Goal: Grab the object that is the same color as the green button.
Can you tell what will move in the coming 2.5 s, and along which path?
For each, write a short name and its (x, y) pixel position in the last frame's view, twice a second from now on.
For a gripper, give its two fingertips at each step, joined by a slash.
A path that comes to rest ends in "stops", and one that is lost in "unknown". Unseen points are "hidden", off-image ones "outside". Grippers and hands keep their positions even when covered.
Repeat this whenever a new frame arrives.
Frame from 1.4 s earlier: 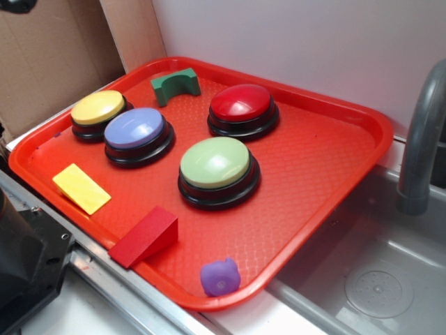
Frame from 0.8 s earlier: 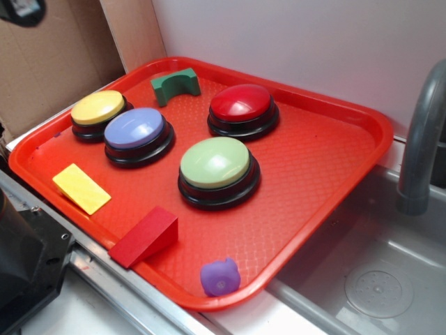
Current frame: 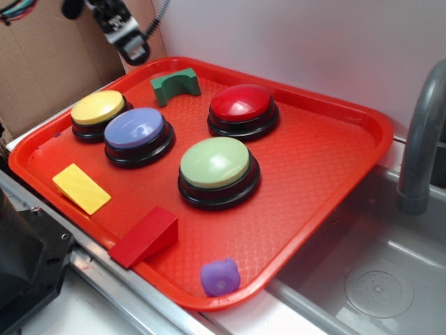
green arch block: (176, 86) (176, 86) (176, 86) (177, 86) (169, 83) (151, 58)
robot's right gripper: (129, 33)/(147, 60) (141, 52)/(159, 75) (151, 71)/(166, 94) (165, 79)/(181, 100) (171, 90)/(180, 101) (147, 61)/(161, 68)

